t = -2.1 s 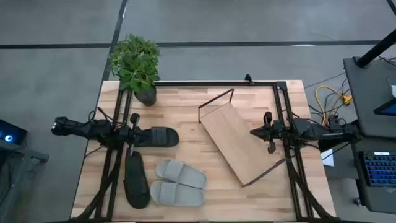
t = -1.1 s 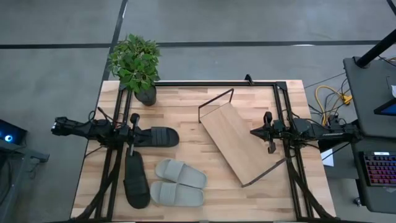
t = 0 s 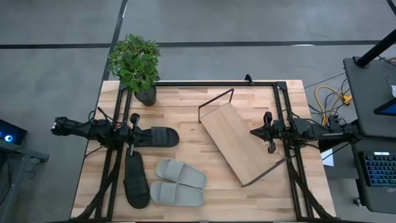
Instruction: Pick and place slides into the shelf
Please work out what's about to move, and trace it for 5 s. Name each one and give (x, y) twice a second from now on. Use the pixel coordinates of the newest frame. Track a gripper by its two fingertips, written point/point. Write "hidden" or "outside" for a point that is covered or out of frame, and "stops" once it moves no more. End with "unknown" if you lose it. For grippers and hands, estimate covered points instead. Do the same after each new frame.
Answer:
robot's left gripper: (154, 138)/(154, 138) (154, 138)/(154, 138) (154, 138)/(154, 138) (154, 138)/(154, 138) (154, 138)/(154, 138) (154, 138)/(154, 138) (154, 138)/(154, 138) (153, 136)/(153, 136) (152, 135)/(152, 135) (154, 129)/(154, 134) (173, 130)/(172, 139)
robot's right gripper: (250, 132)/(250, 132) (250, 132)/(250, 132) (250, 132)/(250, 132) (250, 132)/(250, 132) (250, 132)/(250, 132) (250, 132)/(250, 132) (250, 132)/(250, 132) (250, 132)/(250, 132) (250, 132)/(250, 132) (259, 125)/(259, 124) (245, 131)/(243, 123)

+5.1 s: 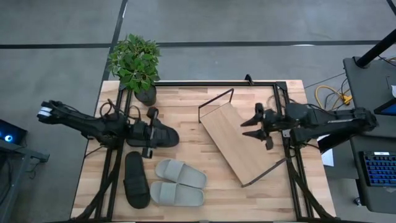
robot's right gripper: (242, 134)/(240, 127) (232, 136)/(232, 129) (230, 138)/(230, 131) (217, 144)/(217, 137) (208, 167)/(205, 161) (197, 165)/(196, 161) (197, 171)/(195, 166) (192, 173)/(188, 167) (184, 169)/(181, 165) (181, 167)/(178, 163) (179, 165)/(178, 161)

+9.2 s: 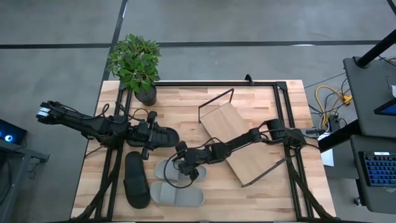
light gray slide sandal: (181, 171) (181, 171) (181, 171) (183, 171) (189, 169) (204, 159) (217, 144) (226, 135) (228, 136) (226, 138) (225, 140)
robot's left gripper: (172, 135)/(171, 143) (172, 135)/(171, 143) (172, 135)/(171, 143) (172, 135)/(171, 143) (172, 135)/(171, 143) (173, 135)/(171, 143) (184, 133)/(184, 141) (195, 130)/(196, 137) (198, 133)/(198, 140) (199, 134)/(200, 141) (200, 137)/(201, 141)
robot's right gripper: (175, 167)/(172, 161) (175, 167)/(172, 160) (174, 164)/(173, 162) (175, 163)/(175, 163) (178, 160)/(178, 160) (192, 151)/(192, 151) (209, 135)/(209, 135) (218, 124)/(218, 124) (219, 125)/(219, 125) (216, 125)/(216, 125) (215, 127)/(215, 127)

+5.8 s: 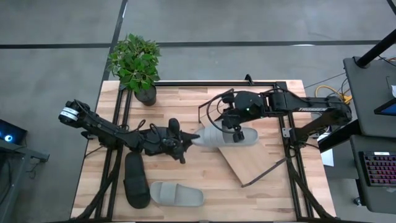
light gray slide sandal: (225, 136) (223, 129) (225, 125) (227, 120) (227, 121) (225, 122) (224, 121) (223, 120) (222, 117) stops
robot's left gripper: (200, 136)/(200, 137) (199, 133)/(199, 134) (198, 133)/(199, 133) (207, 129)/(207, 130) (209, 132)/(209, 132) (207, 132)/(207, 132) (206, 131)/(206, 131) (208, 129)/(208, 129) (207, 127)/(207, 127) (206, 126)/(206, 126) (203, 126)/(203, 126)
robot's right gripper: (216, 122)/(215, 121) (229, 107)/(229, 103) (251, 86)/(254, 83) (252, 96)/(254, 93) (250, 100)/(252, 97) (244, 115)/(245, 112) (243, 118)/(244, 115) stops

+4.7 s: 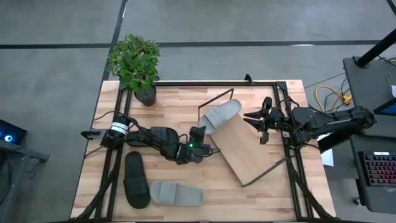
robot's left gripper: (205, 126)/(205, 127) (203, 125)/(203, 125) (204, 126)/(204, 126) (204, 125)/(203, 126) (204, 124)/(203, 129) (203, 126)/(201, 130) (201, 125)/(200, 129) (193, 117)/(193, 121) (189, 114)/(191, 116) (179, 111)/(179, 111) (174, 122)/(175, 122)
robot's right gripper: (243, 118)/(243, 115) (243, 118)/(243, 115) (243, 119)/(243, 115) (243, 118)/(243, 116) (243, 119)/(243, 115) (243, 119)/(243, 116) (243, 119)/(243, 116) (242, 123)/(243, 119) (239, 125)/(239, 122) (229, 123)/(229, 121) (221, 128)/(221, 128)

